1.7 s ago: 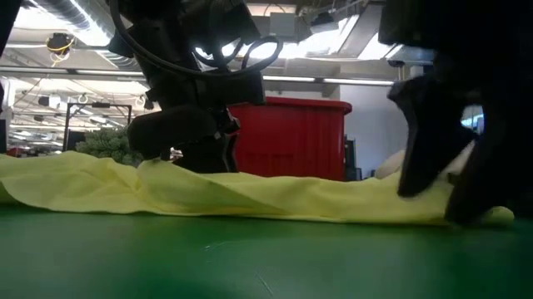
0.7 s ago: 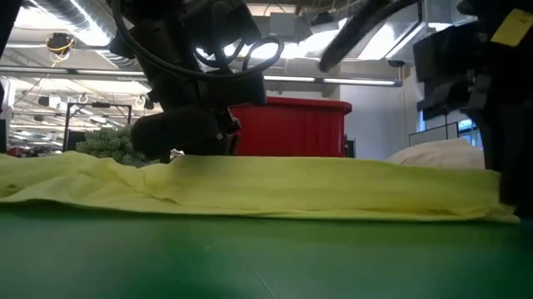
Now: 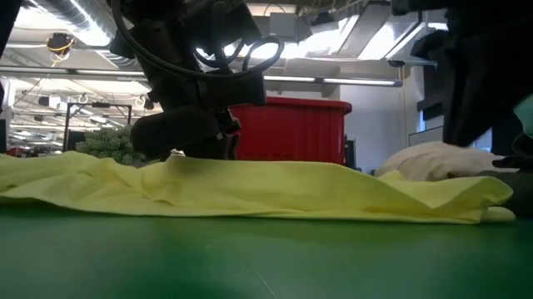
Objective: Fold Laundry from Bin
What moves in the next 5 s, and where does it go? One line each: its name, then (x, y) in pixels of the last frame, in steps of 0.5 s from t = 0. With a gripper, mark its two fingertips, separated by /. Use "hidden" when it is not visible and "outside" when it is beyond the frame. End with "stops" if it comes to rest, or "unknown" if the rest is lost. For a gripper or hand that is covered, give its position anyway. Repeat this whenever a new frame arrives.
yellow shirt: (233, 190) (233, 190) (239, 186) (255, 176) (249, 182) (240, 189) (237, 192) (237, 192) (235, 191) (228, 189) (225, 189)
left gripper: (227, 187)/(235, 185) (227, 187)/(235, 185) (227, 187)/(235, 185) (227, 187)/(235, 185) (227, 187)/(235, 185) (239, 179)/(247, 178) (234, 157)/(243, 155) (179, 130)/(187, 127) (100, 159)/(114, 155) (60, 155)/(83, 155) (50, 139)/(73, 140)
right gripper: (460, 147)/(447, 142) (492, 196)/(463, 183) (474, 176)/(462, 168) (445, 115)/(439, 108) (479, 145)/(471, 137) (495, 158)/(484, 149) (432, 123)/(427, 117) (389, 164)/(394, 160) (382, 185)/(397, 184) (388, 188)/(398, 186) (363, 150)/(388, 149)

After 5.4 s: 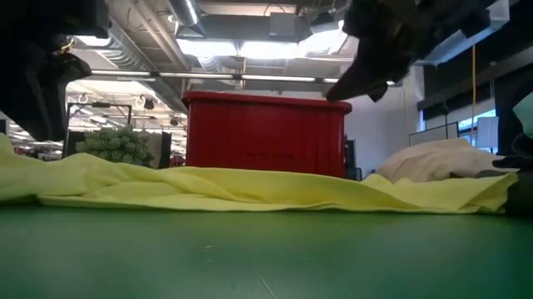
yellow shirt: (225, 189) (225, 189) (225, 189) (225, 189) (225, 189) (225, 189) (225, 189) (215, 179) (209, 172) (212, 179) (216, 189)
left gripper: (42, 140)/(62, 140) (43, 170)/(63, 164) (73, 159)/(88, 155) (93, 155)/(109, 151) (111, 166)/(123, 158) (110, 177)/(118, 171) (111, 179)/(116, 176) (103, 137)/(111, 134) (57, 122)/(66, 118) (55, 134)/(65, 131) (66, 150)/(77, 148)
right gripper: (328, 100)/(375, 100) (331, 174)/(354, 170) (306, 147)/(335, 138) (311, 167)/(337, 158) (318, 173)/(343, 164) (335, 195)/(347, 177) (341, 202)/(347, 188) (358, 184)/(362, 172) (376, 183)/(378, 168) (383, 181)/(386, 169) (387, 177)/(392, 170)

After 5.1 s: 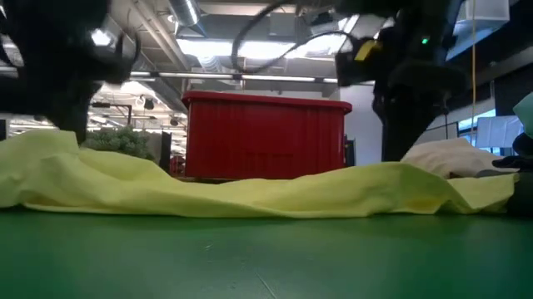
yellow shirt: (217, 191) (202, 193) (150, 197) (142, 203) (143, 209) (167, 216) (222, 214) (254, 212) stops
left gripper: (68, 154)/(79, 152) (33, 179)/(44, 176) (12, 179)/(25, 176) (0, 158)/(2, 154) (0, 172)/(2, 169) (2, 163)/(7, 156) (7, 135)/(23, 116) (23, 117)/(45, 94) (57, 114)/(74, 99) (90, 111)/(102, 104) (69, 81)/(92, 73)
right gripper: (388, 176)/(393, 170) (390, 187)/(399, 185) (350, 184)/(361, 181) (339, 171)/(352, 171) (333, 174)/(348, 178) (323, 181)/(342, 175) (311, 151)/(341, 139) (301, 128)/(339, 115) (293, 118)/(338, 106) (286, 108)/(336, 98) (273, 111)/(324, 104)

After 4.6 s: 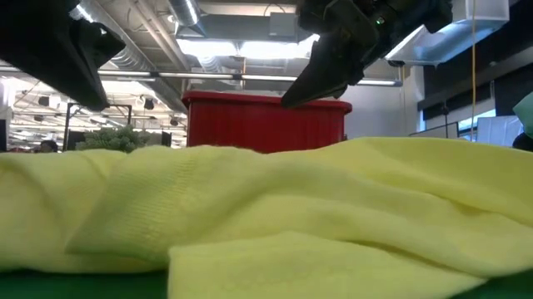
yellow shirt: (254, 212) (254, 212) (254, 212) (254, 212) (259, 208) (263, 206) (265, 207) (266, 208) (229, 208) (191, 208) (188, 209)
left gripper: (97, 110)/(108, 105) (62, 74)/(88, 65) (0, 104)/(4, 122) (90, 162)/(110, 154) (109, 176)/(129, 171) (125, 186)/(143, 183) (135, 191)/(149, 188) (146, 195)/(156, 193) (150, 195)/(160, 193) (153, 195)/(163, 193) (166, 194)/(176, 192)
right gripper: (284, 105)/(336, 96) (271, 112)/(321, 105) (286, 67)/(324, 82) (333, 154)/(326, 143) (432, 169)/(414, 148) (467, 177)/(445, 153) (405, 175)/(390, 156) (343, 172)/(336, 160) (279, 159)/(271, 144) (215, 146)/(206, 128) (176, 144)/(178, 117)

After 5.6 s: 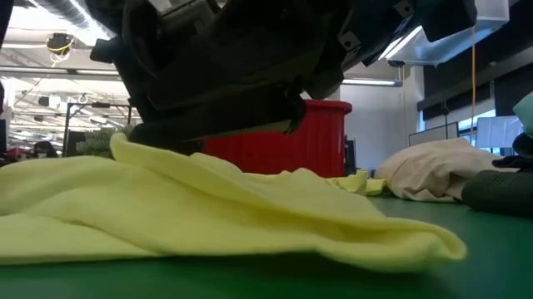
yellow shirt: (196, 212) (185, 206) (181, 204) (187, 208) (192, 212) (192, 214) (226, 212) (258, 207) (273, 200) (262, 202) (240, 207)
left gripper: (185, 193)/(195, 191) (193, 192)/(203, 190) (175, 193)/(185, 191) (117, 196)/(129, 194) (68, 199)/(81, 197) (72, 199)/(85, 197) (72, 199)/(84, 197) (71, 199)/(83, 197) (71, 199)/(84, 197) (70, 199)/(82, 197) (63, 199)/(76, 197)
right gripper: (137, 145)/(154, 105) (202, 176)/(204, 156) (256, 183)/(248, 176) (292, 155)/(285, 148) (287, 105)/(281, 98) (223, 166)/(214, 158) (356, 159)/(343, 144) (438, 144)/(424, 126) (361, 109)/(355, 103) (427, 131)/(419, 123) (399, 122)/(392, 115)

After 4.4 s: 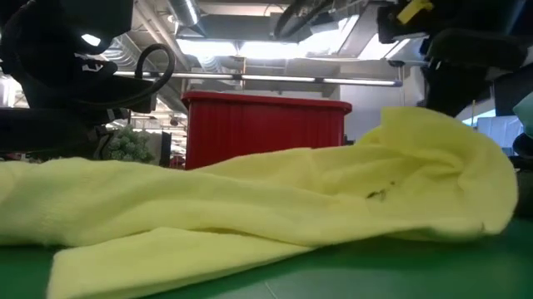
yellow shirt: (266, 201) (244, 206) (222, 211) (196, 203) (182, 200) (182, 201) (190, 201) (196, 201) (203, 202) (212, 203) (241, 204)
left gripper: (71, 199)/(83, 197) (65, 199)/(77, 197) (58, 199)/(71, 197) (42, 199)/(54, 197) (41, 199)/(54, 197) (65, 199)/(77, 197) (87, 198)/(100, 196) (104, 196)/(116, 194) (116, 194)/(128, 192) (123, 191)/(135, 189) (119, 188)/(131, 186)
right gripper: (433, 133)/(425, 125) (404, 124)/(397, 117) (376, 115)/(370, 108) (412, 173)/(403, 164) (315, 109)/(364, 118) (159, 107)/(168, 102) (27, 210)/(23, 165) (0, 227)/(0, 188) (2, 236)/(0, 210) (120, 254)/(112, 236) (384, 253)/(368, 238)

